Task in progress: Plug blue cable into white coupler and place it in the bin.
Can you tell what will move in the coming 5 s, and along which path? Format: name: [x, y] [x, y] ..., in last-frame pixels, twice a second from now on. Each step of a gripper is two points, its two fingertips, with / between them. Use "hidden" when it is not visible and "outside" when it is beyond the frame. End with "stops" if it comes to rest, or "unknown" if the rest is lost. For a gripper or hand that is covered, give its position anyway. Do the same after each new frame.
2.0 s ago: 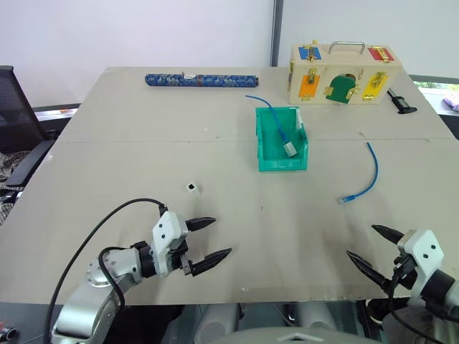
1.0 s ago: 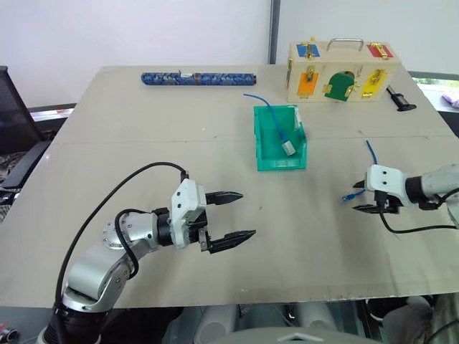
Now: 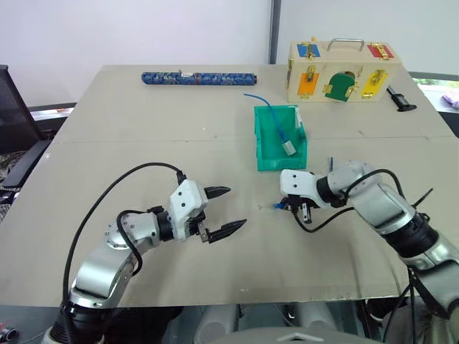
blue network cable: [314, 194] [314, 193] [316, 193] [316, 193] [318, 182] [333, 151] [338, 148] [348, 135] [341, 140] [331, 139] [333, 141]
left gripper: [231, 189]/[247, 219] [243, 192]/[256, 223] [260, 190]/[270, 219] [271, 193]/[277, 212] [278, 196]/[280, 201] [286, 167]/[288, 173] [288, 164]/[290, 171] [280, 162]/[284, 171] [228, 157]/[242, 176] [168, 176]/[185, 186] [177, 180]/[189, 190]
right gripper: [280, 201]/[280, 208] [280, 190]/[275, 223] [341, 204]/[323, 237] [360, 217]/[334, 249] [351, 208]/[324, 230] [313, 181]/[298, 182] [299, 164]/[292, 165] [294, 160]/[290, 161] [292, 163]/[287, 164] [285, 162]/[282, 164] [287, 164]/[284, 166]

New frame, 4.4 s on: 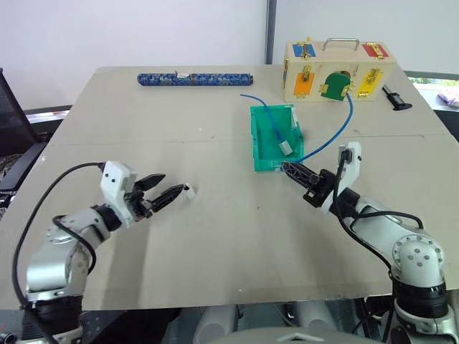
blue network cable: [331, 139] [333, 141] [335, 142] [338, 145] [329, 131] [285, 134] [260, 138] [265, 136] [267, 135] [263, 138] [258, 141]
white coupler: [189, 191] [188, 191] [187, 190] [186, 190] [239, 193] [264, 194] [270, 195] stops
left gripper: [166, 175]/[184, 185] [175, 179]/[188, 189] [185, 184]/[191, 194] [193, 187]/[195, 197] [244, 190]/[247, 200] [268, 192]/[271, 201] [274, 192]/[277, 201] stops
right gripper: [285, 162]/[281, 164] [287, 163]/[283, 166] [289, 165]/[285, 167] [291, 168]/[288, 170] [291, 171]/[287, 176] [276, 181]/[272, 187] [267, 184]/[263, 192] [268, 182]/[266, 189] [269, 183]/[267, 189] [269, 182]/[266, 191] [273, 177]/[266, 193]

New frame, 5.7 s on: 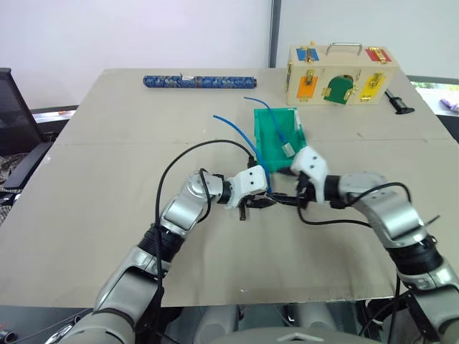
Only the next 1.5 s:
blue network cable: [252, 145] [244, 127] [266, 116] [263, 117]
white coupler: [270, 196] [269, 167] [278, 146] [275, 149]
left gripper: [274, 193]/[277, 203] [275, 161]/[280, 168] [280, 122]/[291, 125] [250, 128]/[272, 135]
right gripper: [277, 171]/[266, 195] [321, 162]/[298, 194] [355, 171]/[320, 195] [359, 167]/[325, 190]

